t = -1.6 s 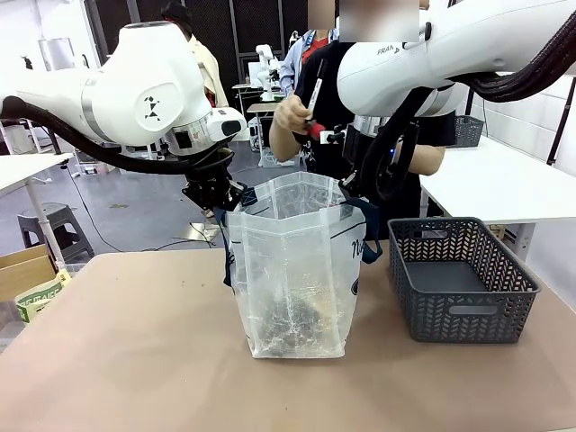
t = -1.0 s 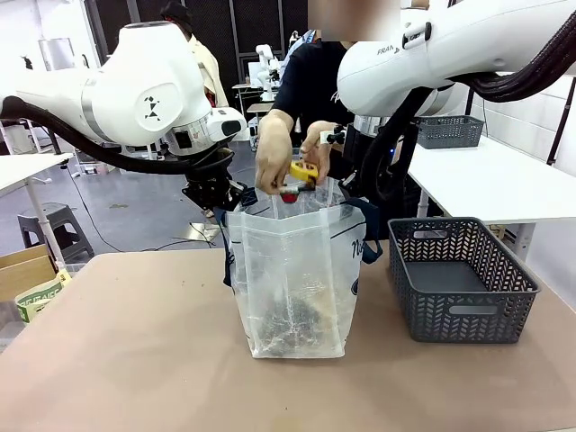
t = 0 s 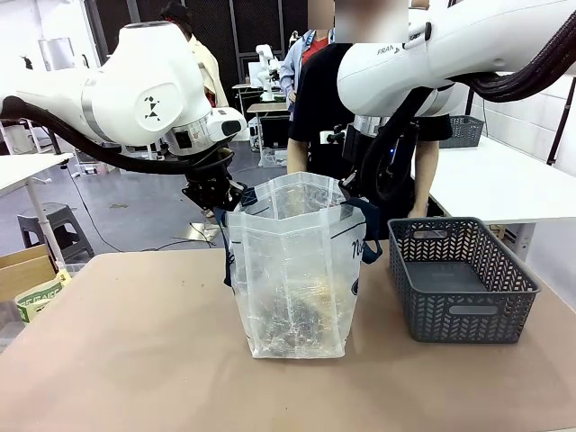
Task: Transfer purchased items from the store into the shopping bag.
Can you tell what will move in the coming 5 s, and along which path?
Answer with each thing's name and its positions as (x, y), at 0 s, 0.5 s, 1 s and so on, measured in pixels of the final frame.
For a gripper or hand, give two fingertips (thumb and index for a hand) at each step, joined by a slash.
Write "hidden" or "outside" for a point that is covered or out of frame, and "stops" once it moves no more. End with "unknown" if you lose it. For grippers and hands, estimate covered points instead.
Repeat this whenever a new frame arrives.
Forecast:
gray plastic basket: (460, 280) (460, 280) (460, 280) (459, 279) (457, 258) (451, 205) (480, 182) (504, 163) (509, 166) (514, 168) (517, 169)
hand on the right: (409, 222)/(416, 236) (411, 222)/(417, 236) (413, 222)/(418, 237) (424, 220)/(425, 235) (427, 202)/(426, 218) (416, 164)/(414, 177) (441, 155)/(439, 172) (459, 149)/(455, 169) (442, 155)/(438, 172) (426, 162)/(422, 175) outside
robot's left gripper: (229, 226)/(228, 226) (229, 226)/(228, 226) (229, 226)/(228, 226) (229, 226)/(228, 226) (229, 226)/(228, 226) (229, 226)/(228, 226) (220, 229)/(220, 229) (226, 225)/(225, 225) (229, 224)/(229, 224) (253, 217)/(252, 217) (265, 215)/(265, 215)
robot's right gripper: (359, 219)/(358, 219) (359, 219)/(358, 219) (359, 219)/(358, 219) (359, 219)/(358, 219) (359, 219)/(358, 219) (359, 219)/(358, 219) (363, 219)/(362, 219) (358, 221)/(357, 221) (356, 220)/(356, 220) (343, 219)/(343, 219) (325, 220)/(325, 220)

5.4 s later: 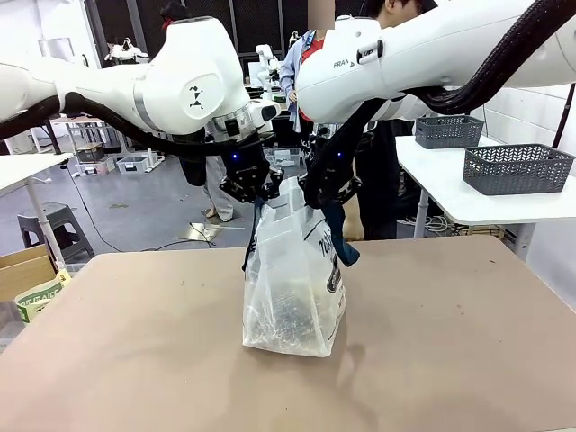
gray plastic basket: (448, 131) (448, 131) (447, 133) (446, 136) (452, 146) (474, 151) (480, 151) stops
hand on the left: (346, 236)/(350, 241) (366, 238)/(372, 243) (365, 238)/(371, 243) (365, 238)/(370, 243) (365, 237)/(370, 243) (362, 237)/(367, 242) (360, 237)/(365, 241) (358, 237)/(363, 242) stops
hand on the right: outside outside outside (438, 124)/(436, 135) (442, 136)/(440, 146) (461, 140)/(459, 150) (468, 140)/(466, 150) (442, 133)/(439, 142) outside outside outside
robot's left gripper: (265, 216)/(265, 216) (271, 216)/(271, 216) (281, 217)/(280, 217) (283, 216)/(283, 216) (288, 214)/(281, 215) (287, 206)/(262, 211) (298, 193)/(259, 204) (304, 192)/(267, 204) (308, 207)/(271, 216) (298, 221)/(267, 224) (291, 222)/(278, 223)
robot's right gripper: (325, 219)/(324, 219) (320, 219)/(320, 219) (312, 219)/(311, 219) stops

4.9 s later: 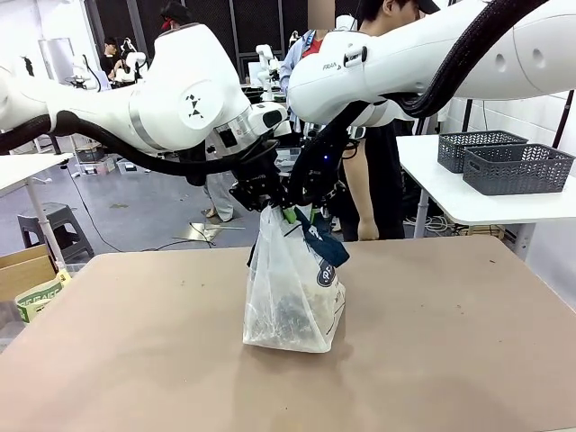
translucent shopping bag with blue handles: (293, 279) (293, 279) (294, 278) (295, 273) (296, 269) (296, 269) (296, 269) (296, 269) (296, 269) (296, 269) (281, 264)
hand on the left: (359, 237)/(364, 242) (342, 227)/(347, 234) (328, 219)/(332, 226) (328, 217)/(331, 225) outside outside outside outside outside outside outside
robot's right gripper: (308, 221)/(308, 221) (308, 220)/(307, 220) (307, 220)/(306, 219) (319, 210)/(299, 205) (342, 188)/(307, 174) (358, 174)/(325, 163) (379, 168)/(358, 166) (403, 178)/(389, 180) (409, 183)/(396, 186) stops

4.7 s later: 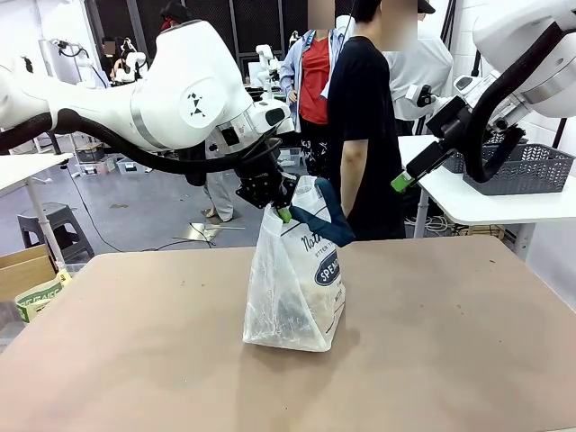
translucent shopping bag with blue handles: (296, 269) (271, 260) (247, 252) (206, 234) (176, 234) (153, 238) (145, 246) (132, 250) (109, 247) (96, 259) (93, 265)
robot's left gripper: (287, 221)/(286, 222) (283, 219)/(281, 219) (245, 200)/(244, 200) (198, 175)/(197, 175) (164, 178)/(162, 178) (132, 184)/(130, 184) (130, 192)/(128, 192) (117, 198)/(115, 198) (89, 196)/(88, 196) (61, 220)/(60, 220) (60, 228)/(58, 228)

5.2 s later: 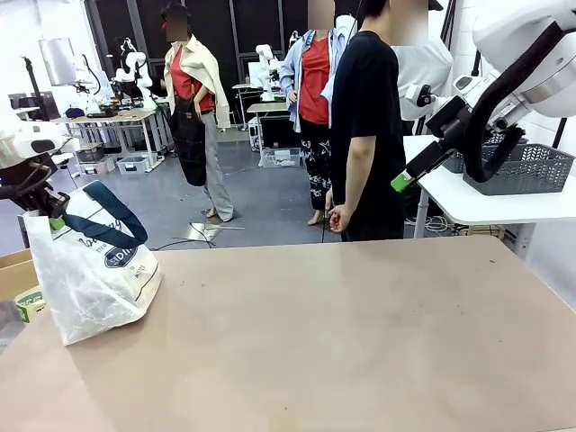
robot's left gripper: (59, 228)/(58, 228) (60, 228)/(58, 228) (68, 229)/(51, 225) (77, 227)/(45, 218) (79, 224)/(44, 215) (79, 218)/(45, 208) (92, 197)/(63, 184) (146, 180)/(135, 164) (167, 170)/(168, 157) (169, 183)/(176, 168) (173, 188)/(180, 173)

